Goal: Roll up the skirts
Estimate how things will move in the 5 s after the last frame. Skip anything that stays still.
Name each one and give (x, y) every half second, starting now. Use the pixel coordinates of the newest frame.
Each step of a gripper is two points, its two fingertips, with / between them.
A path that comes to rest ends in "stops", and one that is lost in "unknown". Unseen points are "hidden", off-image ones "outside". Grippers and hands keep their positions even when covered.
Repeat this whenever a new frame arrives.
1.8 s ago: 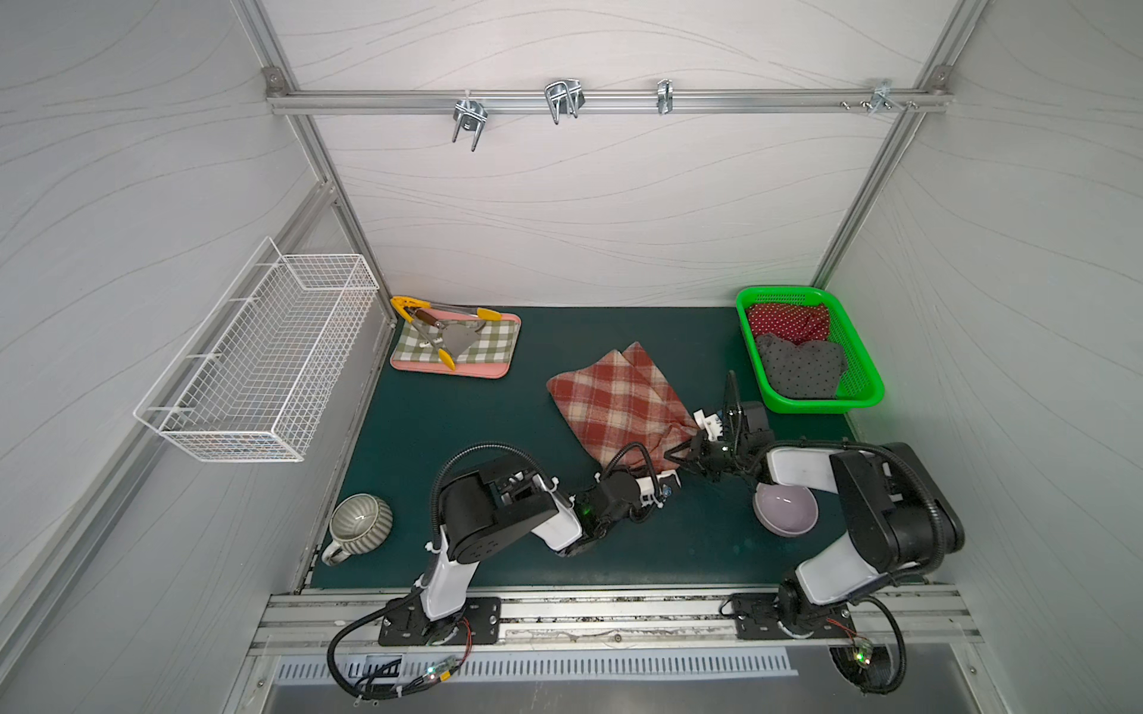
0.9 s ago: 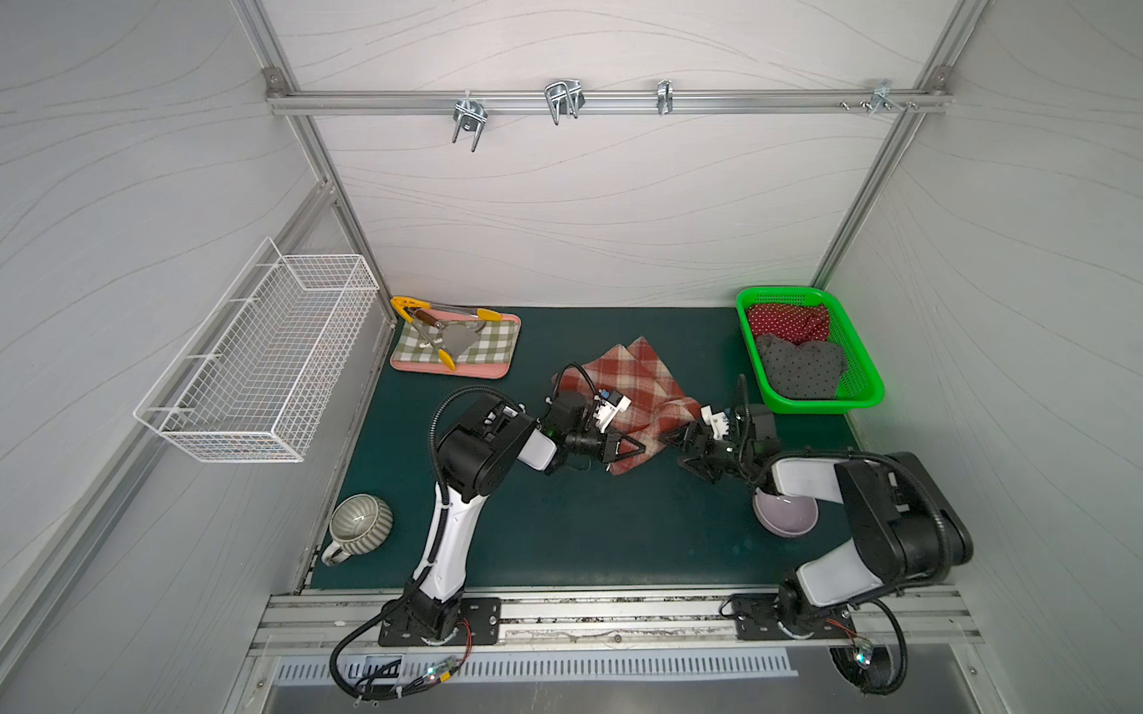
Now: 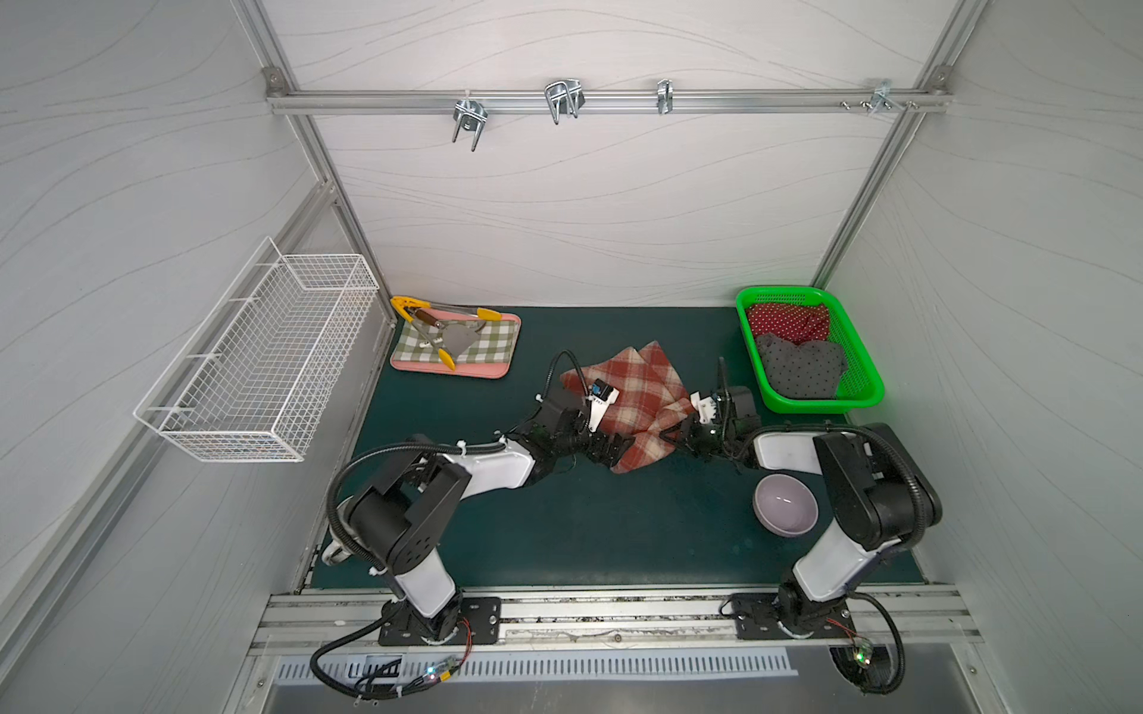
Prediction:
red plaid skirt: (630, 405) (629, 407) (631, 409) (632, 409) (636, 406) (640, 407) (641, 407) (643, 409) (646, 418) (650, 414) (670, 405)
left gripper: (623, 459)/(632, 439) (654, 518)/(654, 500) (675, 486)/(667, 474) (653, 472)/(645, 462) (636, 452)/(639, 444) (641, 446)/(644, 438) (637, 461)/(646, 449) (661, 523)/(666, 507) (675, 502)/(668, 489) (668, 482)/(659, 469) (650, 441)/(657, 434)
right gripper: (664, 434)/(679, 444) (670, 439)/(682, 452) (670, 444)/(680, 457) (669, 433)/(679, 452) (664, 422)/(682, 439) (654, 425)/(673, 442) (656, 431)/(673, 444) (663, 434)/(679, 446) (666, 444)/(682, 459) (673, 444)/(688, 459) (686, 439)/(698, 457)

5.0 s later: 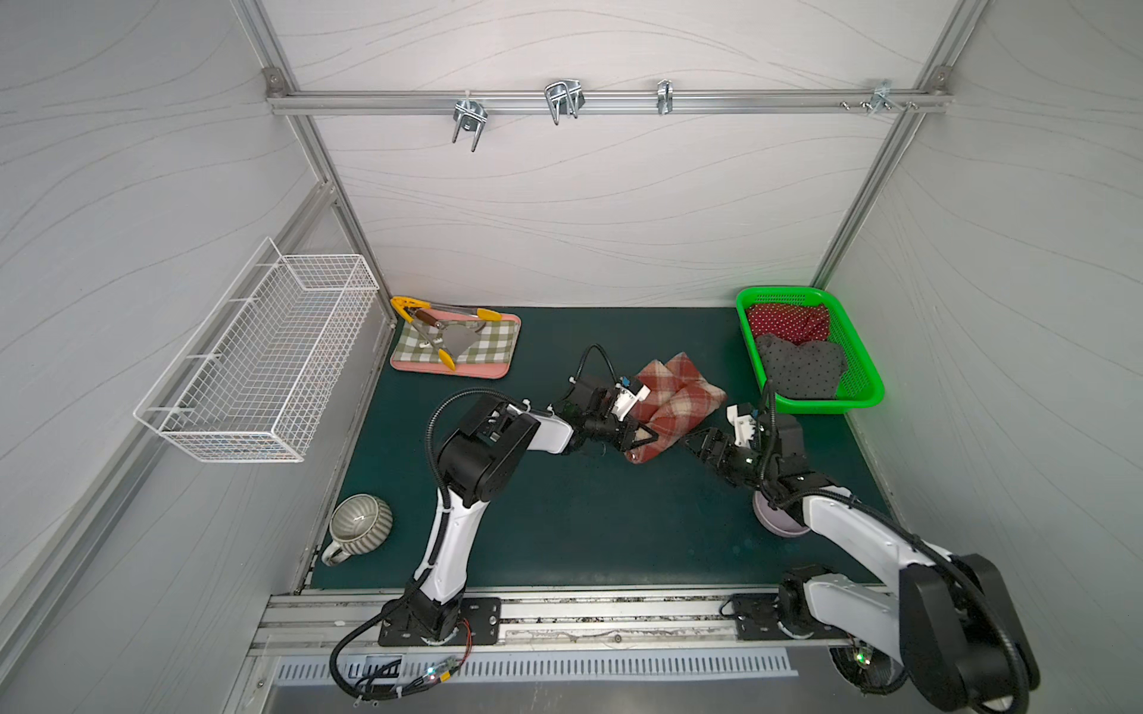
red plaid skirt: (670, 405) (669, 406) (668, 407) (659, 417) (656, 425) (657, 428) (659, 423) (658, 423) (654, 423) (657, 428) (659, 433)
left gripper: (650, 441)/(657, 434) (655, 443)/(660, 436) (664, 448)/(668, 439) (663, 509)/(668, 494) (678, 516)/(677, 501) (685, 501)/(677, 490) (652, 475)/(657, 463) (644, 464)/(652, 453) (643, 477)/(658, 460) (660, 510)/(671, 493) (681, 528)/(684, 513)
right gripper: (686, 439)/(698, 457) (678, 425)/(692, 442) (675, 419)/(689, 434) (677, 431)/(691, 443) (675, 441)/(690, 452) (678, 444)/(691, 458) (687, 432)/(697, 450) (664, 421)/(681, 438) (656, 421)/(674, 436) (666, 427)/(680, 441) (672, 432)/(685, 447)

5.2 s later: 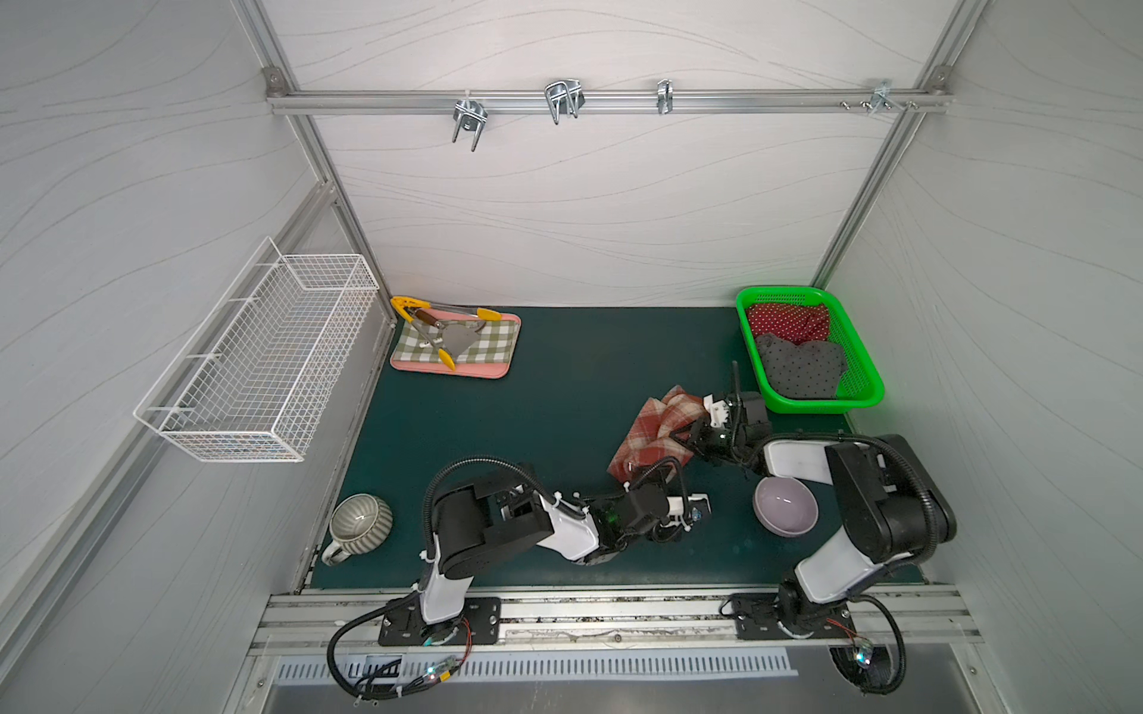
red plaid skirt: (659, 436) (661, 436) (663, 436) (664, 436) (677, 432) (675, 427) (665, 428) (659, 428) (663, 422) (702, 383) (773, 333)
left gripper: (689, 530)/(689, 516) (689, 511)/(679, 498) (683, 496)/(673, 485) (677, 482)/(668, 471) (645, 467)/(657, 453) (643, 458)/(656, 444) (646, 456)/(658, 441) (646, 459)/(658, 443) (634, 465)/(645, 445) (599, 469)/(611, 438) (601, 494)/(614, 464)
right gripper: (672, 434)/(686, 448) (675, 436)/(689, 450) (677, 436)/(691, 451) (679, 436)/(693, 452) (678, 425)/(692, 442) (668, 421)/(684, 436) (656, 413)/(673, 428) (650, 414)/(671, 426) (655, 406)/(676, 415) (695, 363)/(716, 375) (772, 315)/(788, 335)

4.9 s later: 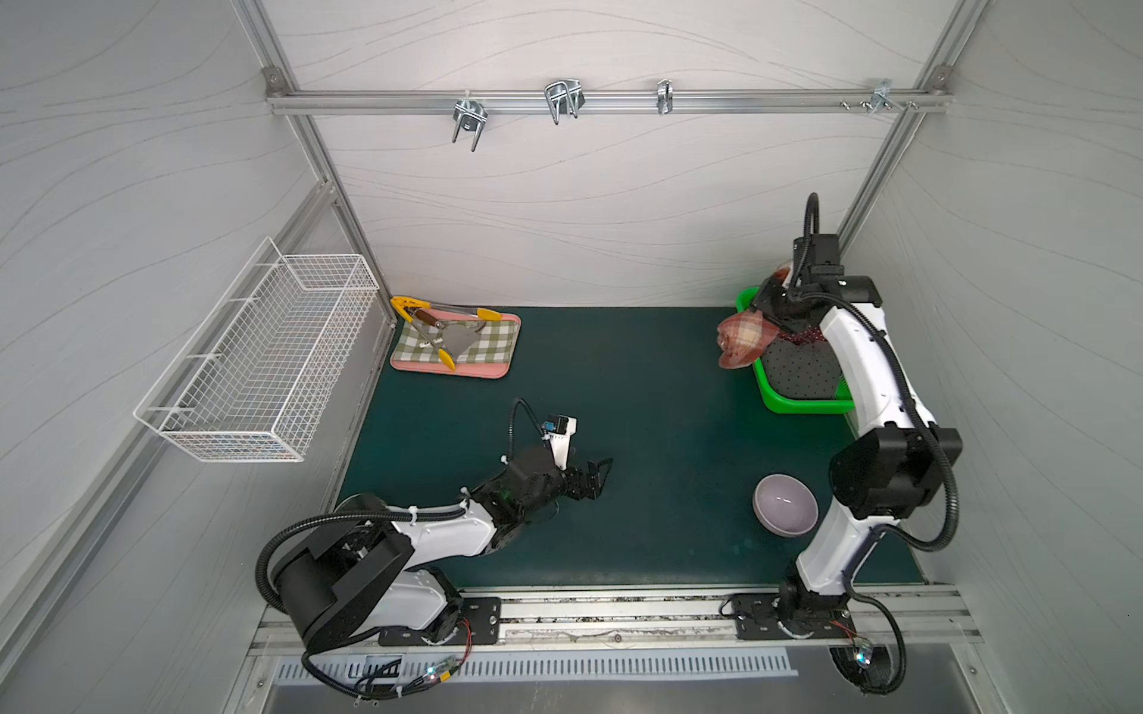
red plaid skirt: (761, 327) (805, 352) (819, 369) (811, 378) (806, 383) (804, 384) (806, 382) (815, 382) stops
left gripper: (600, 489)/(613, 459) (605, 506)/(619, 479) (607, 515)/(620, 490) (609, 517)/(621, 492) (609, 515)/(623, 490) (608, 510)/(622, 485) (597, 489)/(608, 460) (544, 443)/(542, 414) (518, 428)/(511, 401) (506, 428)/(500, 402) (494, 428)/(489, 403)
right gripper: (761, 307)/(779, 327) (802, 336)/(814, 356) (811, 352)/(823, 373) (802, 363)/(814, 385) (797, 369)/(810, 390) (802, 369)/(816, 394) (806, 360)/(822, 387) (754, 392)/(756, 417) (731, 406)/(729, 429) stops

